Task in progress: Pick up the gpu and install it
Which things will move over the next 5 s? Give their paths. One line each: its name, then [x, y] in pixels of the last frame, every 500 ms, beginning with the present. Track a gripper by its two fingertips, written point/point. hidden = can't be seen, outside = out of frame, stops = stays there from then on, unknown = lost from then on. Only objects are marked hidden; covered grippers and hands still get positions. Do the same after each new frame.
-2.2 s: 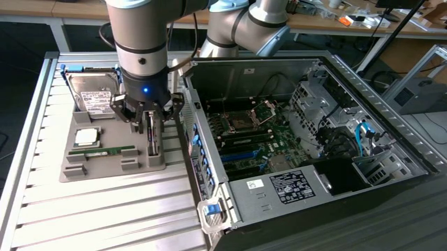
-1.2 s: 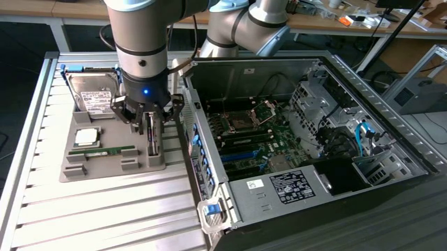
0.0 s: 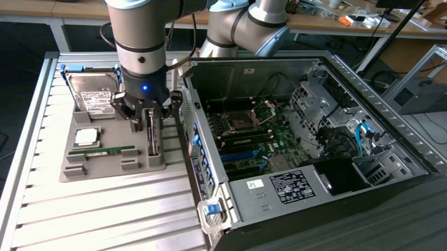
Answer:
gripper: [160, 126]/[141, 127] [159, 124]/[141, 125] [159, 122]/[141, 123] [159, 122]/[141, 123] [158, 122]/[141, 123] [154, 122]/[146, 123] stops

